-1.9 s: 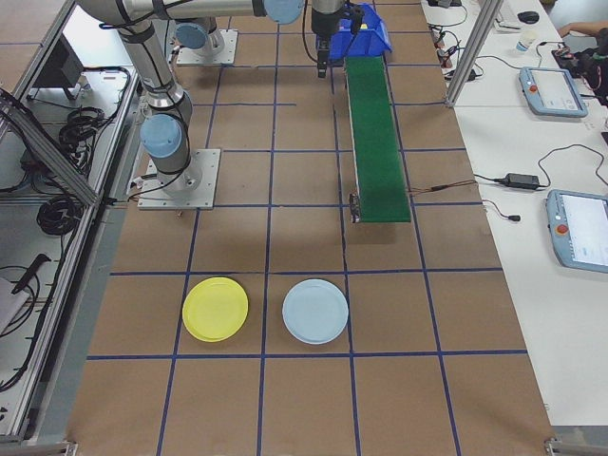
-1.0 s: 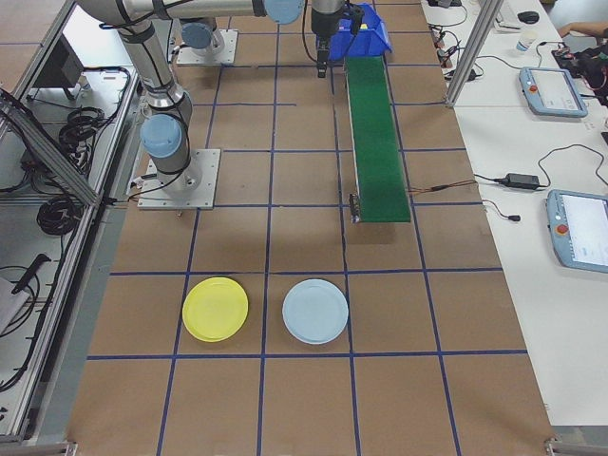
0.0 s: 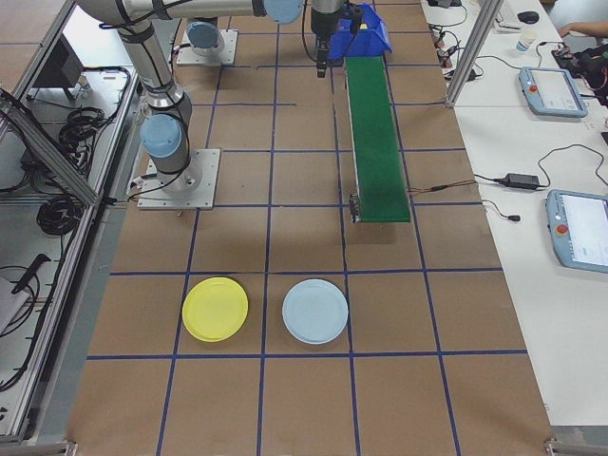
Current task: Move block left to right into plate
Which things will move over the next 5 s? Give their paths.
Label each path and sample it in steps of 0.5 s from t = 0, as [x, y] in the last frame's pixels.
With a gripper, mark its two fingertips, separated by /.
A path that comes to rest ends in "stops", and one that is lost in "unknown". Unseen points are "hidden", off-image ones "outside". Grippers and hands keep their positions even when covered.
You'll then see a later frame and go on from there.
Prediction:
robot's left gripper: [333, 12]/[334, 23] [331, 21]/[332, 32] [337, 25]/[338, 36] [337, 32]/[338, 39] [339, 27]/[341, 38] [341, 21]/[342, 32] [338, 28]/[339, 36] [338, 33]/[339, 37] outside/[348, 3] outside [358, 36]/[357, 39]

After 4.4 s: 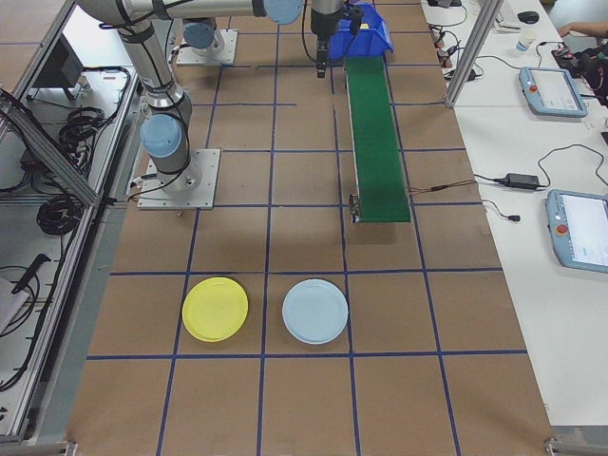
purple block: hidden hidden hidden [368, 67] [369, 73] [370, 79] [371, 85] [372, 90] [373, 96] [373, 102] hidden
robot's left gripper: outside [356, 29]/[356, 32] [363, 53]/[362, 63] [366, 39]/[365, 49] [368, 15]/[368, 25] [366, 10]/[368, 21] [365, 19]/[367, 29] [363, 23]/[367, 33] [362, 32]/[364, 36] [365, 28]/[367, 31] [371, 4]/[372, 7]
robot's right gripper: [324, 58]/[322, 78] [324, 58]/[322, 78] [324, 58]/[322, 78] [324, 58]/[321, 78] [323, 59]/[321, 78] [322, 59]/[320, 79] [322, 59]/[320, 79] [323, 60]/[321, 79] [326, 61]/[324, 80] [342, 83]/[340, 102] [345, 104]/[343, 123]

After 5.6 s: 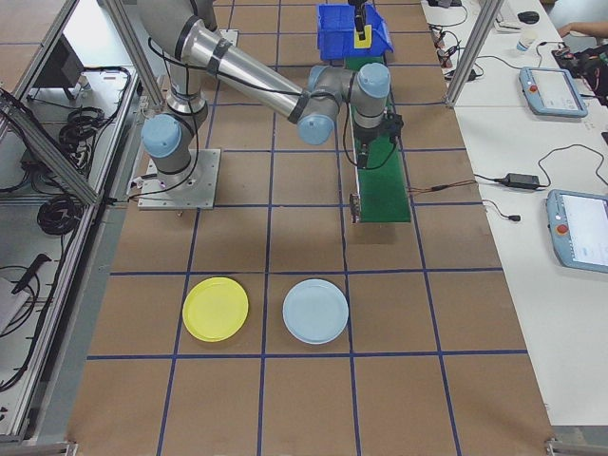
purple block: hidden hidden hidden hidden hidden [380, 156] [381, 161] [383, 167] [384, 176] [384, 186] [375, 219]
yellow block: [362, 37] [361, 52] [360, 67] [361, 74] [362, 79] [364, 83] [365, 89] [366, 94] hidden hidden [367, 118]
robot's left gripper: [365, 35]/[364, 38] [363, 56]/[360, 66] [356, 30]/[353, 41] outside outside stops
robot's right gripper: [363, 144]/[360, 166] [379, 152]/[375, 175] [380, 151]/[377, 174] [382, 150]/[378, 174] [383, 149]/[378, 172] [385, 147]/[379, 171] [388, 146]/[379, 169] [390, 151]/[381, 172] [384, 169]/[380, 177] [382, 179]/[380, 185] [368, 225]/[367, 233]

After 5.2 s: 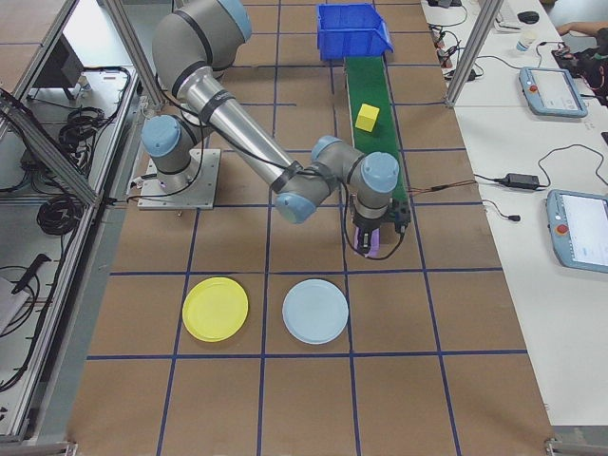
purple block: [368, 241] [352, 265] [336, 288] [320, 312] stops
yellow block: [367, 118] [368, 125] [369, 132] [370, 139] [371, 147] [372, 155] [372, 163] [373, 166] [373, 169] [354, 195] [331, 224]
robot's right gripper: [354, 251]/[354, 259] [323, 280]/[322, 297] [314, 295]/[314, 327] [328, 273]/[330, 305] [366, 213]/[370, 241] [382, 167]/[383, 191] [385, 149]/[382, 171] [384, 152]/[381, 174] [376, 167]/[375, 175] [374, 179]/[373, 186] [333, 224]/[332, 233]

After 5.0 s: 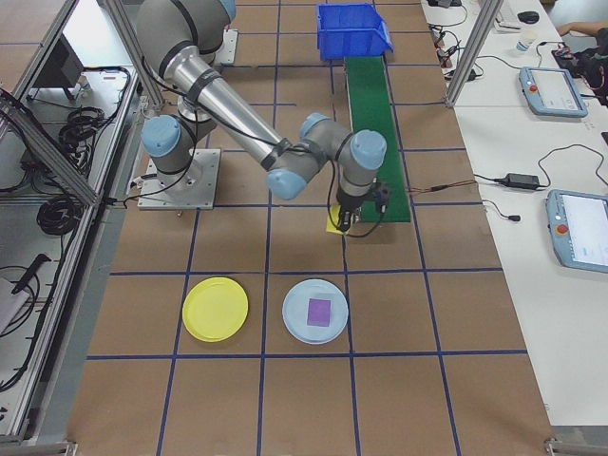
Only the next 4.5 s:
yellow block: [337, 219] [258, 276] [240, 290] [229, 299] [219, 307] stops
robot's right gripper: [340, 219]/[339, 227] [261, 270]/[259, 280] [223, 286]/[216, 309] [224, 289]/[215, 320] [241, 282]/[234, 315] [276, 232]/[274, 265] [304, 165]/[302, 193] [317, 106]/[316, 128] [319, 62]/[314, 80] [329, 53]/[325, 71]

